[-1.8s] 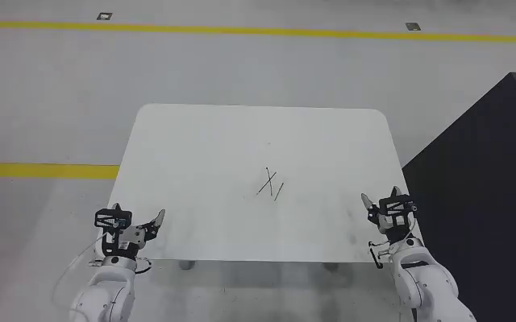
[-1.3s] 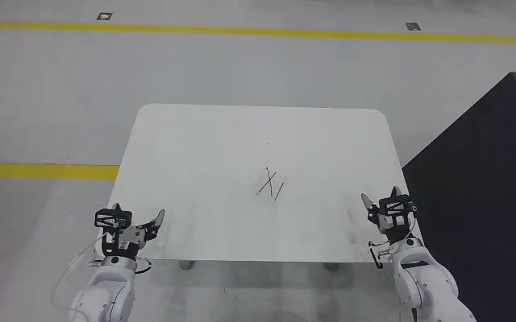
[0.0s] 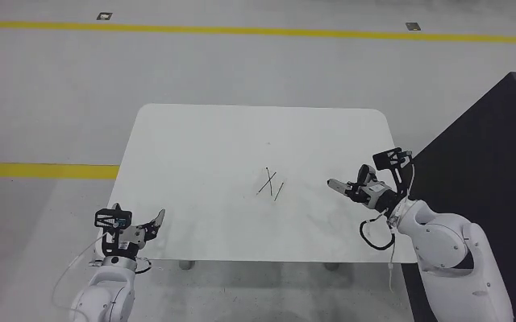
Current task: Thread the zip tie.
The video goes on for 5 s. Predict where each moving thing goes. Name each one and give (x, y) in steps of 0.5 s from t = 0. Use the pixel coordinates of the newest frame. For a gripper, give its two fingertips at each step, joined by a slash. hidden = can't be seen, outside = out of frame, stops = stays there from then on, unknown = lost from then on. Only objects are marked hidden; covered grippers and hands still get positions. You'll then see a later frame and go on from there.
robot's right gripper: (326, 184)/(359, 172) (326, 184)/(359, 172) (326, 184)/(359, 172) (307, 188)/(338, 171) (262, 165)/(288, 160) (259, 171)/(286, 166) (245, 185)/(285, 184) (258, 186)/(279, 186) (258, 191)/(279, 186) (258, 192)/(276, 186) (259, 188)/(275, 184)

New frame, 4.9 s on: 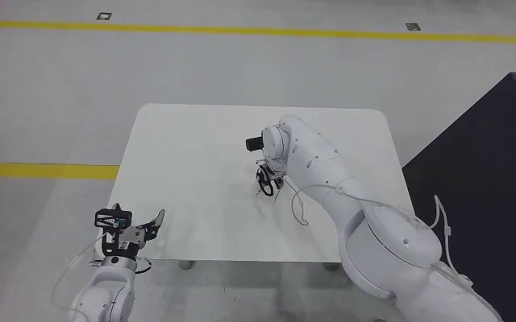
robot's right gripper: (258, 188)/(275, 184) (256, 186)/(268, 183) (251, 177)/(252, 177) (252, 177)/(252, 177) (253, 176)/(254, 176) (265, 176)/(266, 176) (269, 181)/(270, 181) (264, 183)/(278, 179) (267, 185)/(279, 181) stops

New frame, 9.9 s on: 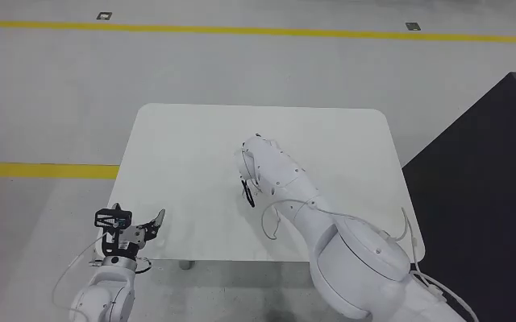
robot's right gripper: (265, 184)/(277, 181) (269, 183)/(269, 183) (264, 185)/(264, 185) (263, 179)/(264, 179) (254, 168)/(255, 168) (263, 156)/(264, 156) (259, 155)/(260, 155) (264, 155)/(265, 155) (261, 152)/(261, 152) (267, 159)/(267, 160) (272, 157)/(272, 157)

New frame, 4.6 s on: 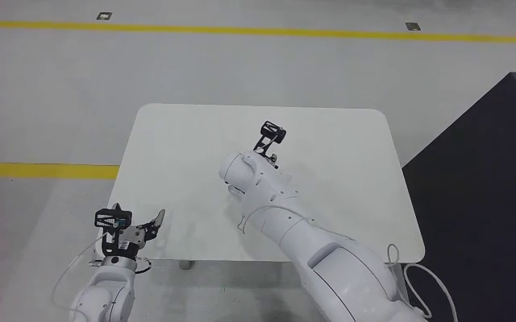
black zip tie: hidden hidden hidden (267, 175) (267, 175) (267, 175) (267, 175) (267, 175) (265, 173) (261, 166) (256, 156)
robot's right gripper: (268, 160)/(269, 160) (271, 157)/(272, 157) (258, 155)/(274, 164) (253, 161)/(269, 168) (255, 163)/(270, 170) (255, 164)/(269, 170) (257, 166)/(269, 170) (261, 169)/(270, 172) (264, 169)/(264, 169) (260, 168)/(260, 168) (254, 150)/(255, 151)

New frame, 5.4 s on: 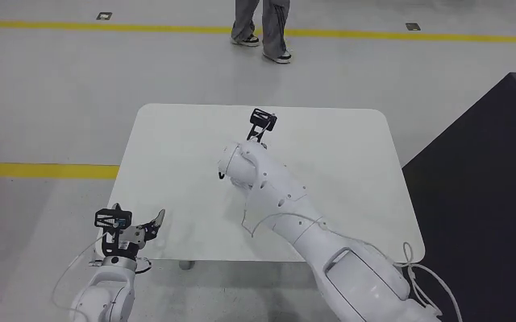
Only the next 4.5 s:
robot's right gripper: (257, 150)/(257, 150) (250, 148)/(270, 157) (255, 155)/(266, 160) (250, 159)/(266, 166) (253, 160)/(270, 169) (252, 164)/(269, 173) (253, 165)/(268, 173) (253, 168)/(267, 175) (258, 168)/(271, 174) (261, 169)/(272, 175)

